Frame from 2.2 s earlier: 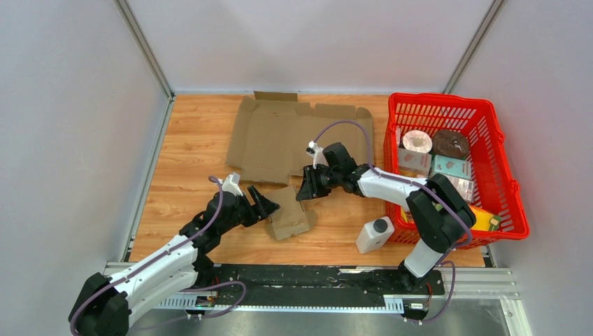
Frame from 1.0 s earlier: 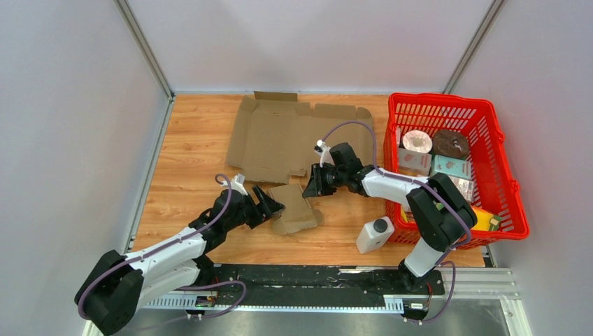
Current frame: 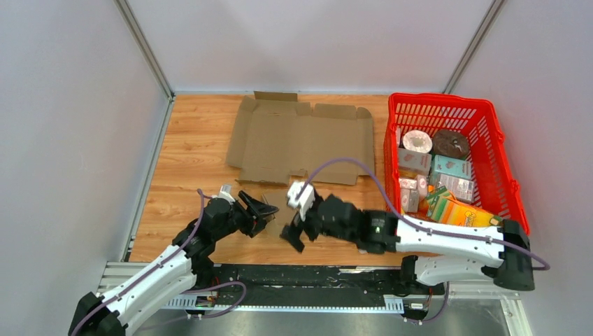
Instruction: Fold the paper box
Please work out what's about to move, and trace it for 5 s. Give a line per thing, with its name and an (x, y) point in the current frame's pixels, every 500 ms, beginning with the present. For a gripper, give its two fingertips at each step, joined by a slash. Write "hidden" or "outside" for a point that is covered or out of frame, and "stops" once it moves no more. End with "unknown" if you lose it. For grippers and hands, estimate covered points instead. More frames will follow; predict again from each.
small brown paper box: (286, 214) (284, 221) (285, 224) (286, 223) (290, 224) hidden (297, 222) (301, 221) (298, 222) stops
robot's left gripper: (271, 220)/(276, 208) (269, 231)/(272, 216) (269, 233)/(271, 217) (269, 233)/(271, 217) (260, 226)/(262, 211) (235, 212)/(244, 206) (253, 217)/(262, 214) (263, 216)/(272, 216) (265, 212)/(275, 214) (271, 212)/(283, 217) (271, 217)/(276, 219)
robot's right gripper: (282, 233)/(297, 206) (282, 248)/(290, 217) (277, 244)/(283, 216) (276, 238)/(281, 213) (282, 234)/(286, 218) (287, 232)/(292, 216) (288, 236)/(297, 214) (294, 237)/(305, 212) (291, 232)/(303, 208) (296, 232)/(309, 208) (299, 230)/(313, 208)

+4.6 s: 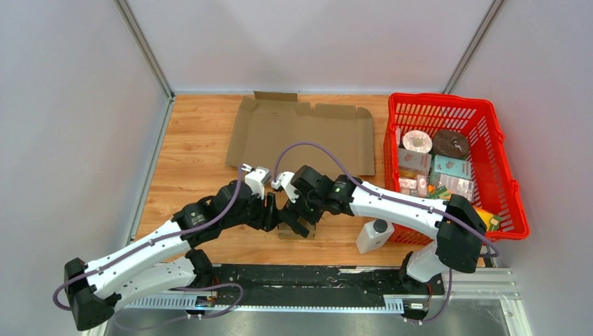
robot's left gripper: (271, 213)/(283, 218) (274, 216)/(275, 217) (281, 216)/(281, 216) (283, 216)/(283, 216) (282, 218)/(282, 218) (282, 218)/(282, 218) (283, 219)/(283, 219) (284, 220)/(284, 220) stops
robot's right gripper: (296, 231)/(309, 207) (299, 232)/(314, 210) (297, 231)/(312, 209) (296, 231)/(312, 209) (302, 225)/(322, 208) (321, 221)/(328, 217) (315, 221)/(325, 216) (316, 221)/(330, 215) (324, 221)/(331, 218) (322, 222)/(323, 222) (323, 225)/(323, 225)

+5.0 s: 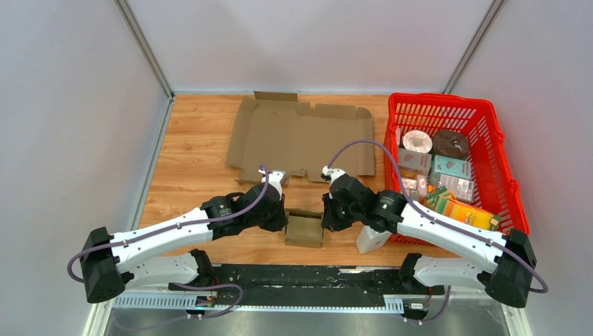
small brown paper box: (304, 228) (307, 227) (307, 228) (307, 229) (307, 230) (313, 239) (317, 239) (314, 238) (311, 235) stops
robot's left gripper: (288, 222)/(288, 222) (288, 223)/(288, 223) (289, 223)/(289, 223) (283, 222)/(289, 223) (298, 199)/(303, 201) (310, 217)/(312, 217) (312, 220)/(314, 221) (317, 226)/(318, 226) (318, 229)/(319, 229) (311, 229)/(315, 230) (288, 221)/(302, 225)
robot's right gripper: (323, 225)/(323, 225) (322, 221)/(323, 220) (327, 223)/(327, 223) (325, 225)/(325, 224) (325, 225)/(326, 225) (325, 229)/(336, 224) (336, 239)/(340, 237) (325, 247)/(325, 247) (329, 236)/(332, 234) (329, 221)/(333, 220) (326, 239)/(335, 233)

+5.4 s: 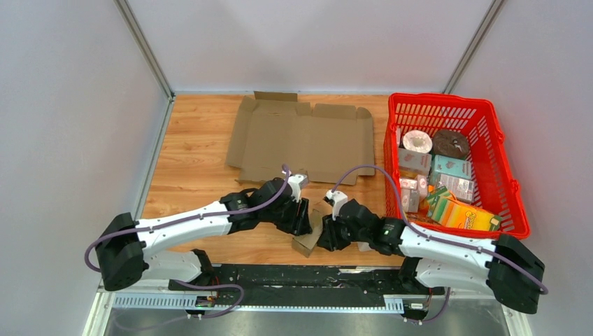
small brown paper box: (309, 233) (312, 233) (315, 234) (312, 235) (299, 233) (284, 218) (281, 217) (274, 218) (228, 218) (194, 221) (180, 229)
robot's left gripper: (302, 227)/(312, 231) (289, 217)/(301, 220) (309, 223)/(320, 227) (305, 220)/(315, 223) (293, 225)/(302, 226) (284, 218)/(295, 219) (288, 208)/(299, 213) (286, 208)/(297, 213) (235, 208)/(243, 207) (189, 213)/(198, 206) (178, 191)/(195, 178)
robot's right gripper: (317, 244)/(322, 241) (300, 236)/(311, 231) (326, 234)/(342, 227) (322, 234)/(333, 231) (304, 235)/(309, 235) (292, 223)/(304, 220) (327, 209)/(348, 202) (338, 205)/(361, 197) (332, 209)/(354, 199) (329, 212)/(349, 201) (308, 194)/(331, 185)

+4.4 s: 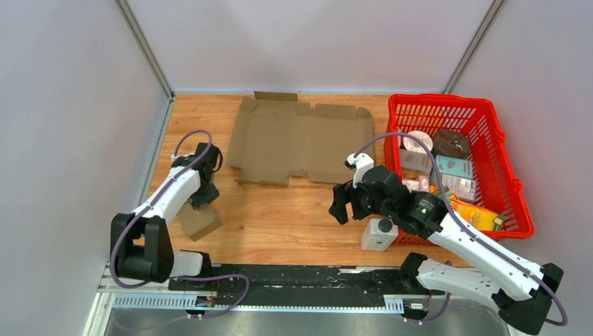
small brown paper box: (198, 219) (184, 227) (177, 230) stops
large cardboard box blank: (299, 140) (299, 140) (299, 140) (299, 141) (305, 150) (301, 158) (290, 171) (279, 184) (272, 191) (268, 193) (264, 196)
robot's left gripper: (198, 208)/(207, 202) (169, 212)/(182, 201) (224, 161)/(240, 149) (232, 168)/(243, 156) (217, 170)/(232, 155) (224, 169)/(236, 154) (228, 162)/(228, 162) (209, 159)/(209, 159) (215, 158)/(215, 158) (216, 160)/(216, 160) (211, 153)/(211, 153)
robot's right gripper: (330, 211)/(351, 200) (314, 205)/(335, 195) (270, 172)/(289, 159) (274, 192)/(283, 181) (270, 186)/(270, 185) (257, 175)/(257, 175) (244, 184)/(259, 169) (266, 124)/(281, 100) (270, 133)/(280, 109) (266, 126)/(276, 103) (271, 131)/(272, 129)

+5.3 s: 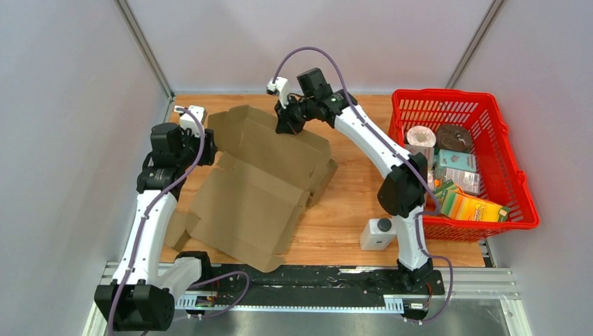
large cardboard box blank: (258, 188) (267, 192) (276, 196) (278, 196) (279, 196) (283, 198) (285, 199) (282, 195) stops
robot's left gripper: (205, 145)/(217, 147) (239, 95)/(240, 95) (266, 127)/(266, 127) (261, 140)/(265, 140) (238, 163)/(240, 163) (252, 166)/(252, 165) (261, 179)/(269, 177) (256, 161)/(256, 161) (237, 164)/(237, 164) (231, 164)/(235, 162) (266, 165)/(267, 165)
robot's right gripper: (279, 130)/(279, 130) (286, 140)/(286, 140) (290, 141)/(290, 141) (294, 141)/(294, 141) (296, 143)/(296, 142) (297, 146)/(297, 146) (299, 148)/(299, 148) (299, 140)/(299, 140) stops

